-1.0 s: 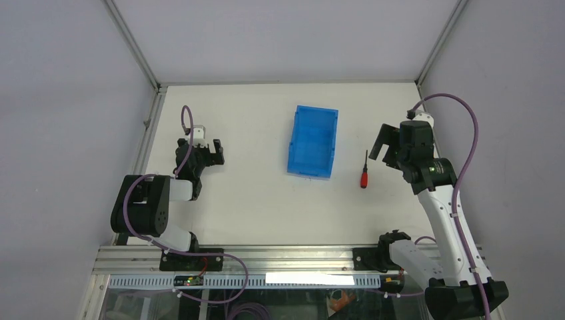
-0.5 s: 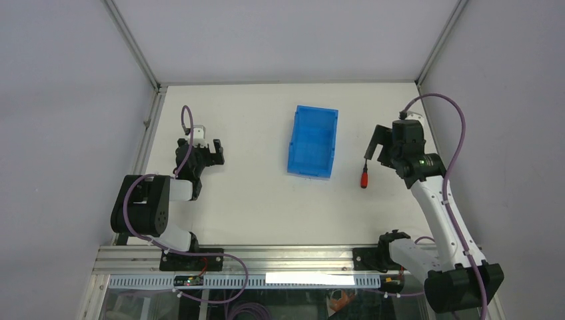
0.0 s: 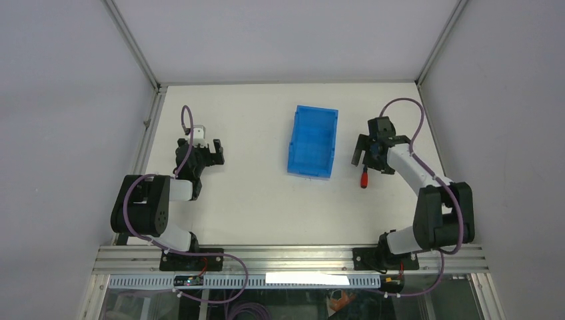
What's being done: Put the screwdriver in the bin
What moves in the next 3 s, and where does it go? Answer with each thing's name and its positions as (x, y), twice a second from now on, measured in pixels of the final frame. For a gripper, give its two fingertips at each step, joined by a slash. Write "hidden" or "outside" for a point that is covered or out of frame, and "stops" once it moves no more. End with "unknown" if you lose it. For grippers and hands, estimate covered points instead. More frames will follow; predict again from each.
red-handled screwdriver: (365, 171) (366, 167) (362, 150) (325, 132) (311, 142) (310, 148) (309, 150)
right gripper: (354, 164)/(373, 169) (358, 170)/(372, 174) (357, 152)/(364, 155) (322, 137)/(329, 138) (308, 144)/(317, 144) (304, 138)/(321, 138) (306, 128)/(327, 129)

